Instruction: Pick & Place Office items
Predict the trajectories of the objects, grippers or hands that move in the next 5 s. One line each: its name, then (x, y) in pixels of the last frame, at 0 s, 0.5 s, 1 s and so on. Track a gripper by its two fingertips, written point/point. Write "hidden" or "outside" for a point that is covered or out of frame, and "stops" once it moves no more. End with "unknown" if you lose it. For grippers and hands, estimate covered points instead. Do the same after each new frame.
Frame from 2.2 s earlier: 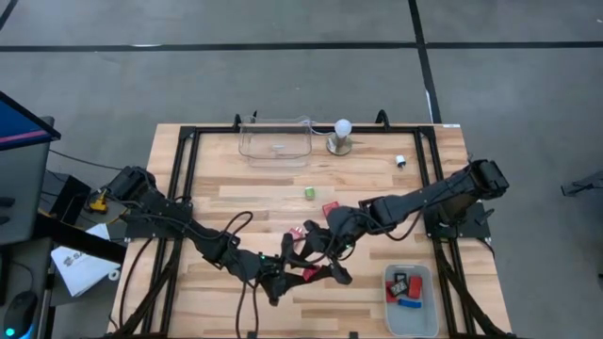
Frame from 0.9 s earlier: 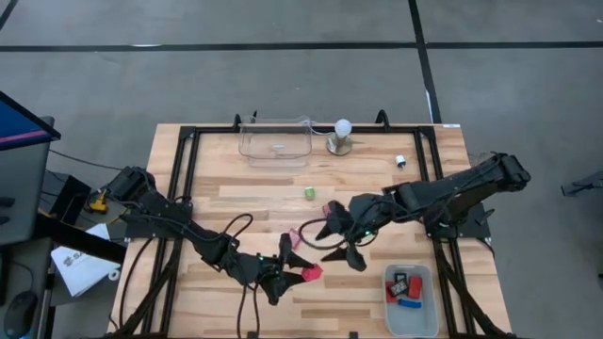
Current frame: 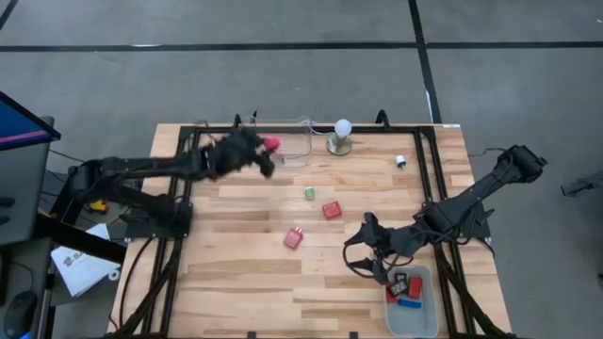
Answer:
bright pink charger: (270, 144) (269, 132) (271, 135) hidden hidden hidden (258, 140) stops
robot's left gripper: (268, 140)/(275, 146) (268, 132)/(274, 136) (266, 131)/(273, 136) (254, 132)/(261, 137) (251, 136)/(258, 141) (255, 133)/(263, 139) (267, 160)/(271, 169) (274, 225)/(276, 237) (288, 232)/(294, 247) (288, 231)/(296, 245) (293, 238)/(300, 251)
robot's right gripper: (346, 264)/(344, 244) (350, 270)/(348, 249) (356, 274)/(354, 253) (357, 275)/(356, 255) (357, 277)/(355, 256) (357, 277)/(355, 256) (356, 275)/(355, 254) (356, 273)/(354, 252) (358, 278)/(356, 257) (364, 286)/(360, 264) (364, 285)/(360, 264)

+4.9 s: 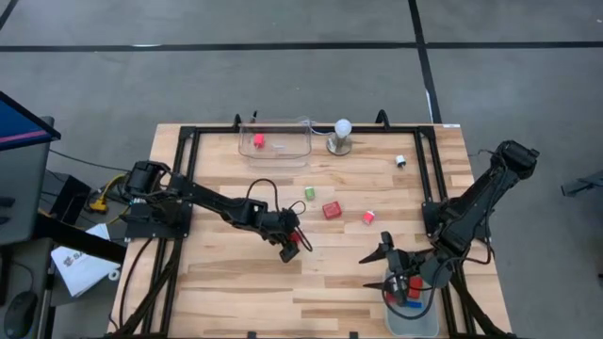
large red charger: (293, 238) hidden hidden hidden hidden (280, 216) (277, 154) (275, 128) (274, 132) (273, 139) (272, 146)
robot's left gripper: (290, 237)/(298, 251) (284, 223)/(292, 237) (273, 210)/(281, 225) (270, 203)/(281, 216) (266, 205)/(278, 216) (276, 209)/(281, 219) (280, 140)/(287, 149) (278, 125)/(286, 131) (267, 130)/(275, 136) (263, 132)/(273, 140) (274, 120)/(286, 131)
robot's right gripper: (364, 285)/(360, 264) (364, 286)/(360, 264) (364, 286)/(360, 264) (364, 286)/(360, 264) (366, 289)/(362, 267) (367, 288)/(363, 267) (363, 282)/(360, 260) (356, 272)/(355, 251) (354, 271)/(354, 251) (349, 272)/(350, 252) (356, 242)/(362, 225)

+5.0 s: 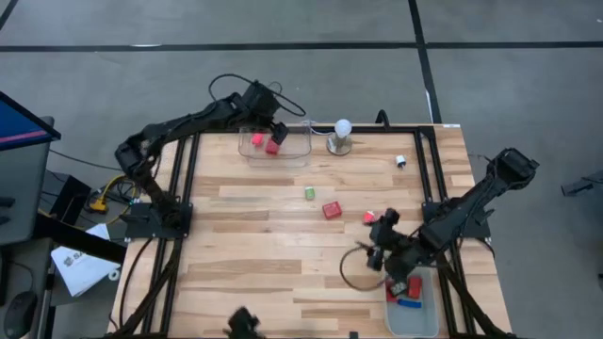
robot's left gripper: (274, 120)/(286, 131) (287, 163)/(291, 182) (272, 186)/(272, 209) (270, 192)/(269, 216) stops
robot's right gripper: (356, 242)/(362, 225) (386, 202)/(401, 195) (395, 176)/(410, 169) (399, 167)/(414, 161) (393, 163)/(408, 159) (391, 162)/(406, 157) (395, 162)/(403, 159) (396, 165)/(399, 164) (384, 173)/(388, 171) (378, 177)/(384, 173) (364, 179)/(375, 174)

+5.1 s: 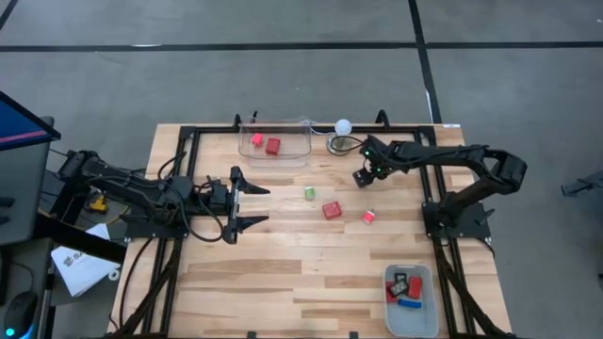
small white charger: hidden hidden (355, 196) hidden hidden hidden hidden hidden hidden (315, 165) (304, 149)
robot's left gripper: (270, 192)/(269, 216) (270, 192)/(269, 216) (270, 192)/(269, 216) (270, 192)/(269, 216) (270, 192)/(269, 216) (271, 193)/(269, 217) (271, 193)/(269, 217) (271, 193)/(269, 217) (271, 193)/(270, 217) (266, 190)/(267, 213) (254, 189)/(258, 209)
robot's right gripper: (364, 180)/(375, 174) (375, 189)/(386, 182) (358, 192)/(368, 184) (353, 196)/(363, 188) (350, 200)/(360, 191) (354, 202)/(361, 195) (349, 194)/(357, 187) (349, 191)/(356, 185) (343, 200)/(347, 195) (318, 179)/(322, 173) (303, 155)/(307, 150)

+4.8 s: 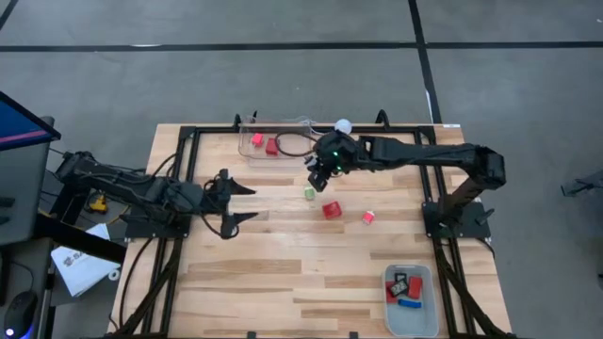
small white charger: (310, 161) (294, 132) hidden hidden hidden hidden hidden (301, 146) stops
robot's right gripper: (310, 166)/(314, 160) (292, 136)/(296, 133) (286, 136)/(290, 132) (290, 137)/(294, 132) (289, 138)/(296, 132) (293, 135)/(299, 128) (325, 173)/(329, 163) (340, 212)/(339, 199) (358, 218)/(365, 205) (365, 218)/(376, 212) (366, 229)/(377, 222)

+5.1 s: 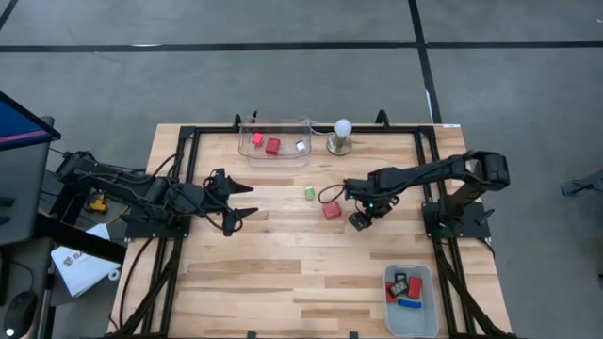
small pink charger: hidden (367, 216) hidden hidden hidden hidden (314, 146) hidden hidden hidden (281, 155)
robot's right gripper: (365, 226)/(375, 219) (356, 219)/(365, 211) (358, 222)/(367, 214) (364, 224)/(373, 216) (359, 216)/(365, 211) (349, 211)/(353, 206) (311, 153)/(315, 148) (282, 143)/(286, 139) (301, 142)/(305, 137) stops

